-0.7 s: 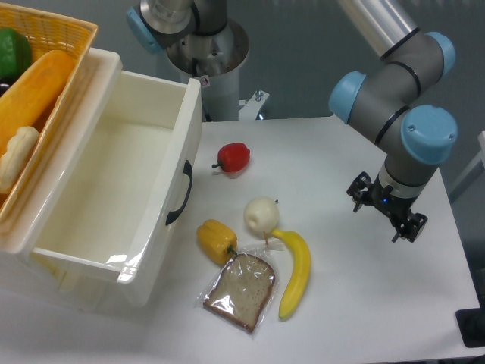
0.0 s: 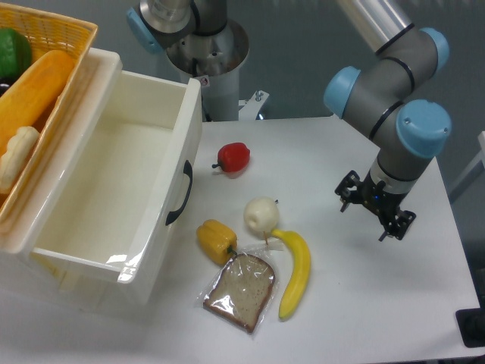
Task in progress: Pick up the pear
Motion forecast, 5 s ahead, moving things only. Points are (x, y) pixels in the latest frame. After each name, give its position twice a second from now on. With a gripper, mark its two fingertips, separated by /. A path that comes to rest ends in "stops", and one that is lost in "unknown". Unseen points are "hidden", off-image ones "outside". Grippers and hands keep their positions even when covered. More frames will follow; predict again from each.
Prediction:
pale cream pear: (261, 215) (261, 215) (261, 215) (261, 215) (261, 215) (265, 217) (282, 224) (312, 231) (342, 236) (372, 240) (389, 243)
gripper: (383, 237)/(347, 210) (343, 224)/(310, 198) (305, 225)/(277, 196) (285, 224)/(258, 195) (276, 224)/(249, 196) (273, 222)/(256, 203) (283, 226)/(272, 215) (324, 234)/(314, 227) (376, 245)/(362, 235) (393, 246)/(384, 241) (399, 249)/(382, 239)

